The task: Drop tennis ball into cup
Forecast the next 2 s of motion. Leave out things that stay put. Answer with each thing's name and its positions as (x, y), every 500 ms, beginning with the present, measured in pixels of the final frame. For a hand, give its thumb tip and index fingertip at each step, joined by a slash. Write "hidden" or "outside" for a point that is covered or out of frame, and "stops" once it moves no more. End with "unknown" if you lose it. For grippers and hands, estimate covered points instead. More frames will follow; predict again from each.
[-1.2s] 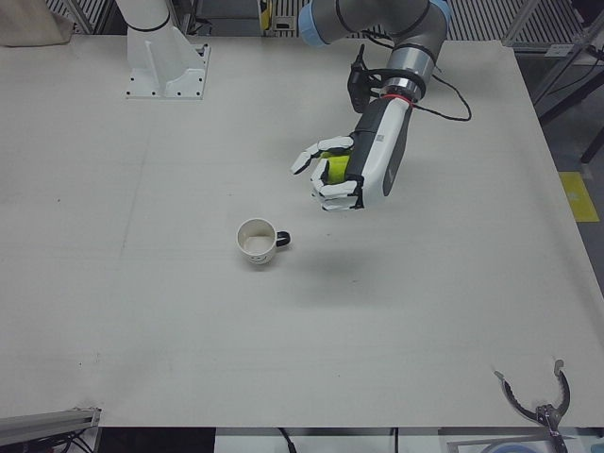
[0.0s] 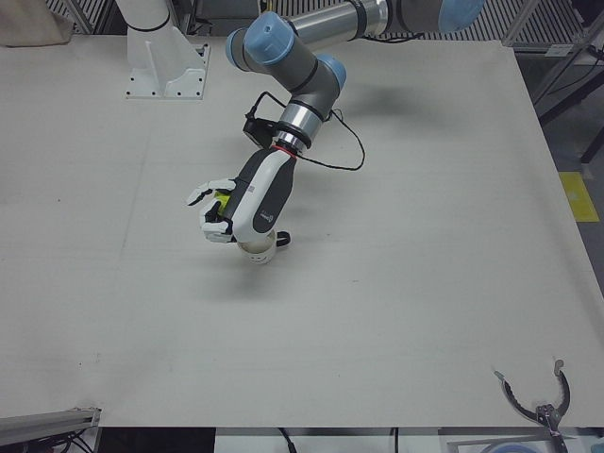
yellow tennis ball: (227, 202) (241, 211) (253, 227) (260, 243) (260, 243)
five-fingered robot hand: (188, 204)/(218, 202) (201, 206)/(228, 210) (209, 207)/(233, 214) (243, 203)/(277, 227) (330, 199)/(388, 266)

